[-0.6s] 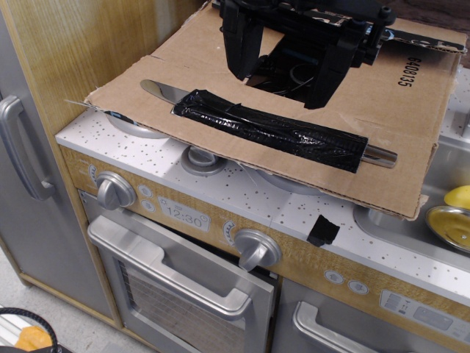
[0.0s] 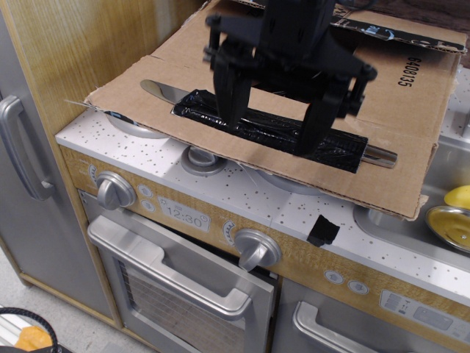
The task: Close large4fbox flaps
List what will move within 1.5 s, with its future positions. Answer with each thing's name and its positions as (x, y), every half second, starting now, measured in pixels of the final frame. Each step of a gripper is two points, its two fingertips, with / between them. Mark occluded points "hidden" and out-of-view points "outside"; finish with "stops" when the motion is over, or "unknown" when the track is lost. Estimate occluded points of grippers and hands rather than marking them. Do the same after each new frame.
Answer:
cardboard box flap with taped knife: (269, 132) (269, 132) (269, 127) (270, 118)
black robot gripper: (231, 126)/(301, 154) (215, 180)/(283, 203) (213, 202)/(277, 222) (225, 185)/(283, 207)

